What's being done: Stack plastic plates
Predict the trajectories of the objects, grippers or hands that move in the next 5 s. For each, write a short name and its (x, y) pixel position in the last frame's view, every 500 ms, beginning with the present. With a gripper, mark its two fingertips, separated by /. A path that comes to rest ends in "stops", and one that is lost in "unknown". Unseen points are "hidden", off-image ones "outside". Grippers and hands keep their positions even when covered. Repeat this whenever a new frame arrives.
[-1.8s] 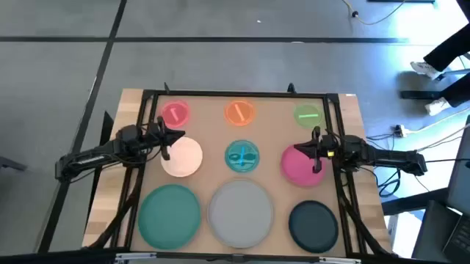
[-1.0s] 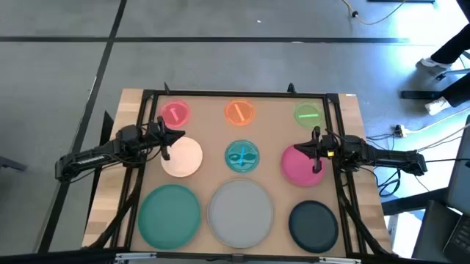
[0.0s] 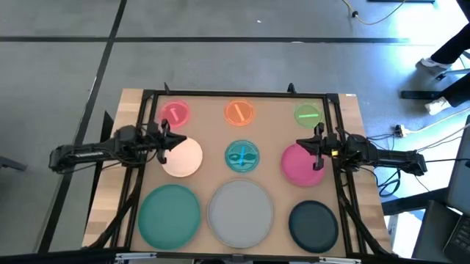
large teal plate: (169, 217) (169, 217) (169, 217) (169, 217) (169, 217) (169, 217) (172, 218) (176, 220) (179, 221) (200, 217) (226, 212)
robot's left gripper: (187, 138)/(187, 138) (195, 148)/(195, 148) (203, 170)/(203, 170) (214, 175)/(214, 177) (204, 182)/(202, 190) (188, 183)/(187, 191) (185, 184)/(184, 192) (182, 188)/(182, 190) (181, 189)/(181, 190) (199, 177)/(199, 177) (225, 178)/(225, 179)
robot's right gripper: (296, 142)/(296, 142) (297, 138)/(297, 138) (289, 139)/(289, 139) (277, 147)/(277, 147) (277, 162)/(277, 162) (276, 162)/(276, 162) (276, 159)/(276, 159) stops

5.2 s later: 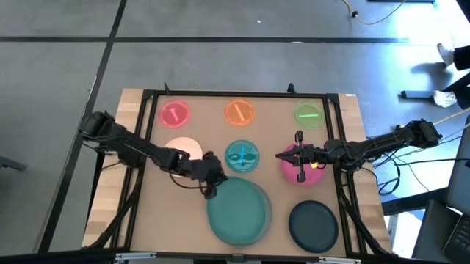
magenta plate: (303, 165) (303, 165) (303, 165) (303, 165) (303, 165) (303, 165) (303, 165) (303, 165) (301, 163) (288, 169) (268, 180)
robot's left gripper: (227, 179)/(227, 180) (229, 177)/(229, 178) (229, 173)/(230, 177) (228, 169)/(227, 174) (220, 167)/(219, 173) (218, 170)/(218, 175) (217, 174)/(216, 179) stops
robot's right gripper: (276, 156)/(276, 156) (276, 153)/(276, 153) (276, 151)/(276, 151) (273, 151)/(273, 151) (265, 164)/(265, 164) (274, 185)/(275, 185) (287, 198)/(288, 190) (289, 187)/(291, 178) (291, 182)/(292, 179) (290, 181)/(290, 181) (278, 190)/(278, 190)

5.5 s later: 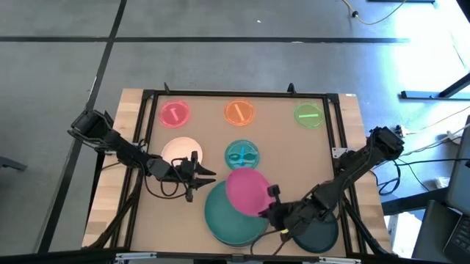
magenta plate: (249, 191) (242, 200) (238, 207) stops
dark navy plate: (314, 227) (314, 227) (314, 227) (314, 227) (314, 227) (314, 227) (314, 227) (312, 227) (307, 227) (299, 227) (277, 214)
robot's right gripper: (259, 214)/(259, 214) (251, 225)/(251, 225) (252, 228)/(251, 226) (260, 229)/(257, 221) (286, 217)/(284, 209) (304, 204)/(305, 197) (309, 204)/(309, 197) (308, 204)/(308, 200) (308, 202)/(308, 202) (300, 201)/(300, 201) (283, 189)/(283, 189)

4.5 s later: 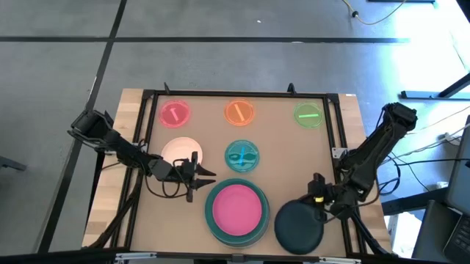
dark navy plate: (299, 227) (277, 214) (258, 208) (246, 209) (240, 210) stops
robot's left gripper: (216, 175)/(216, 180) (216, 175)/(216, 181) (216, 175)/(216, 180) (216, 175)/(216, 180) (216, 175)/(216, 181) (216, 175)/(216, 181) (216, 177)/(215, 182) (216, 177)/(215, 182) (217, 174)/(216, 180) (213, 179)/(212, 184) (194, 175)/(195, 180)
robot's right gripper: (300, 201)/(300, 201) (283, 189)/(283, 189) (265, 185)/(265, 184) (252, 186)/(252, 186) (246, 187)/(246, 187) (247, 188)/(247, 188) (247, 187)/(248, 186) (247, 187)/(248, 182) (258, 193)/(258, 187) (274, 210)/(274, 203) (275, 203)/(275, 197)

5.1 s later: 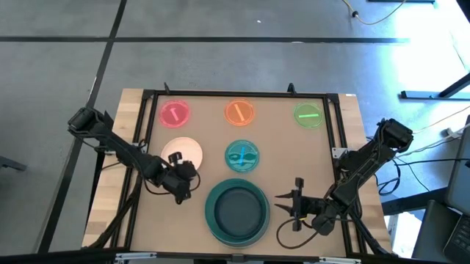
cream plate: (181, 157) (181, 157) (181, 157) (185, 159) (197, 166) (218, 180) (231, 197) (236, 208) stops
robot's left gripper: (191, 174)/(192, 179) (187, 174)/(189, 178) (187, 174)/(188, 178) (189, 177)/(189, 177) (199, 184)/(199, 185) (211, 199)/(211, 199) (221, 222)/(221, 222) (223, 227)/(223, 227) (223, 225)/(222, 226) (224, 221)/(222, 226) (223, 206)/(221, 212)
robot's right gripper: (275, 203)/(275, 197) (275, 203)/(275, 197) (275, 202)/(275, 196) (275, 201)/(276, 195) (275, 200)/(276, 194) (275, 198)/(276, 192) (275, 198)/(276, 192) (276, 197)/(277, 191) stops

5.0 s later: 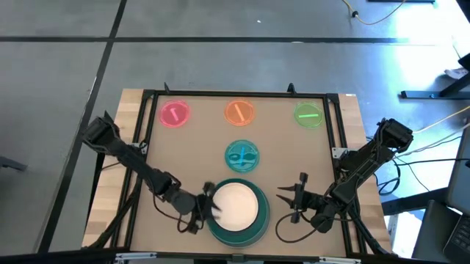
translucent blue plate: (242, 156) (242, 156) (242, 156) (242, 156) (242, 156) (241, 156) (240, 157) (238, 158) (237, 167) (236, 179) (237, 193)
robot's left gripper: (222, 210)/(220, 215) (229, 164)/(230, 172) (227, 144)/(231, 150) (225, 146)/(230, 152) (228, 147)/(231, 151) (229, 148)/(230, 150) (230, 148)/(230, 148) (229, 146)/(229, 146) (227, 146)/(227, 146) (227, 161)/(227, 161) (232, 178)/(232, 178)

